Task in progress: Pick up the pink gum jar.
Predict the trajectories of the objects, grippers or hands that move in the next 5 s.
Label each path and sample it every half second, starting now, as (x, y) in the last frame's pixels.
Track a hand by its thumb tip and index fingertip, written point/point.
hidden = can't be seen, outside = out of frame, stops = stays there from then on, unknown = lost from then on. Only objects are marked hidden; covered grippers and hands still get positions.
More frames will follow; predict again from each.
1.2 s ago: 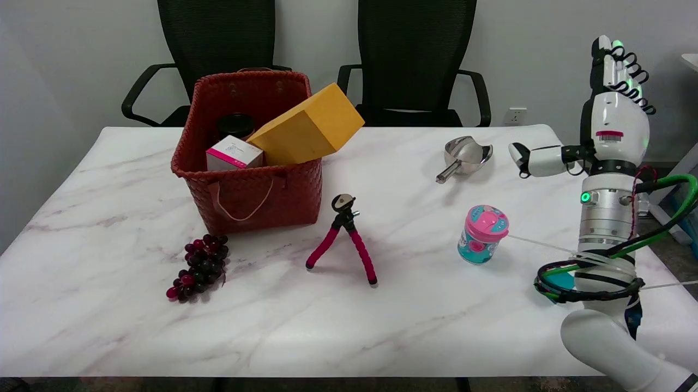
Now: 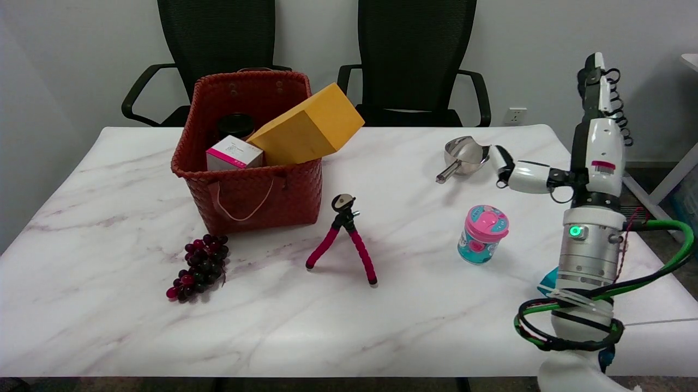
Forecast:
white five-fingered robot hand: (493, 148)/(591, 59) (465, 165)/(569, 88) (453, 194)/(555, 125) (454, 209)/(549, 148) (458, 212)/(544, 161) (461, 216)/(540, 175) (459, 221)/(529, 184) (456, 225)/(522, 191) (456, 224)/(518, 192) (456, 222)/(516, 193) (457, 218)/(500, 193)

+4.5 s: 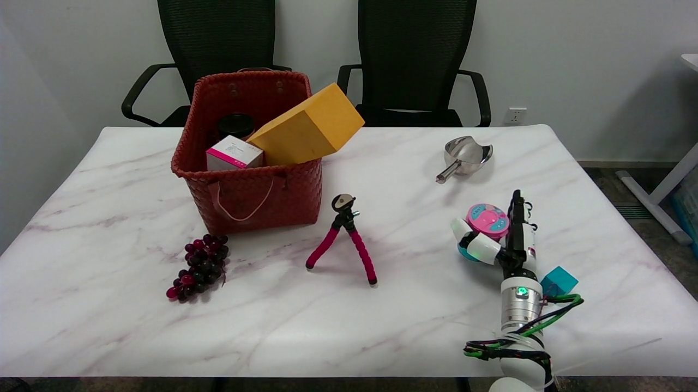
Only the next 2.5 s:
pink and teal gum jar: (482, 232) (483, 230) (484, 228) (483, 226) (484, 214) (480, 190)
white five-fingered robot hand: (456, 222)/(516, 193) (457, 218)/(500, 193) (458, 215)/(484, 193) (456, 210)/(480, 199) (456, 196)/(478, 187) (451, 171)/(473, 160)

